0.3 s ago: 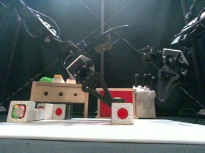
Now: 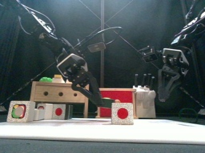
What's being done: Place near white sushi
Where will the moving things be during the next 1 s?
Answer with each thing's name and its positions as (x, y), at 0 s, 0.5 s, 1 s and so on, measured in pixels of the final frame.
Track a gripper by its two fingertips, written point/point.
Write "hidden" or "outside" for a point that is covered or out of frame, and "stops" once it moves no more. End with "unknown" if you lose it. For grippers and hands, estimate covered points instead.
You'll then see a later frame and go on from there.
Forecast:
dark green toy sushi piece: (106, 103) (67, 104) (56, 110)
left gripper: (102, 106)/(102, 102) (58, 105)/(63, 100) (46, 111)/(54, 105)

